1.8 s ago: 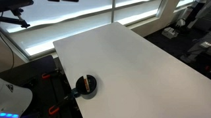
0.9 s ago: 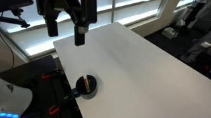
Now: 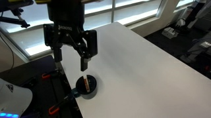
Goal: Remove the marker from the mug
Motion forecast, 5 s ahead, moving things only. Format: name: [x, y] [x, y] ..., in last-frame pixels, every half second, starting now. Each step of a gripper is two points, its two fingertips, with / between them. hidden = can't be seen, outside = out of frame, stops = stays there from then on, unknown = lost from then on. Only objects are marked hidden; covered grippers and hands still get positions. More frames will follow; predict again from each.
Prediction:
gripper: [84, 69]/[60, 61] [91, 76]/[70, 71] [94, 77]/[74, 75] [93, 77]/[73, 75] [94, 79]/[75, 78] [92, 82]/[75, 81] [93, 83]/[78, 83] [97, 80]/[81, 82] [98, 80]/[80, 82] [96, 81]/[79, 83] [96, 80]/[79, 83]

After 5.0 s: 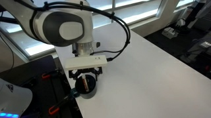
orange and white marker: [86, 85] [86, 85] [86, 85] [86, 85] [86, 85] [87, 84] [87, 84] [86, 84] [87, 82] stops
gripper: [96, 80]/[79, 83] [96, 79]/[79, 82] [97, 77]/[80, 80] [95, 78]/[83, 80] [95, 77]/[83, 80] [94, 77]/[84, 79] [92, 78]/[85, 80] [91, 80]/[83, 82] [90, 80]/[85, 81] stops

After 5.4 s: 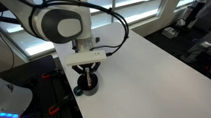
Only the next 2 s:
orange and white marker: [89, 78] [89, 68] [89, 60] [88, 57] [88, 62]
gripper: [91, 77]/[87, 78] [92, 67]/[88, 68] [92, 57]/[88, 57] [91, 55]/[88, 54] [90, 61]/[87, 60]

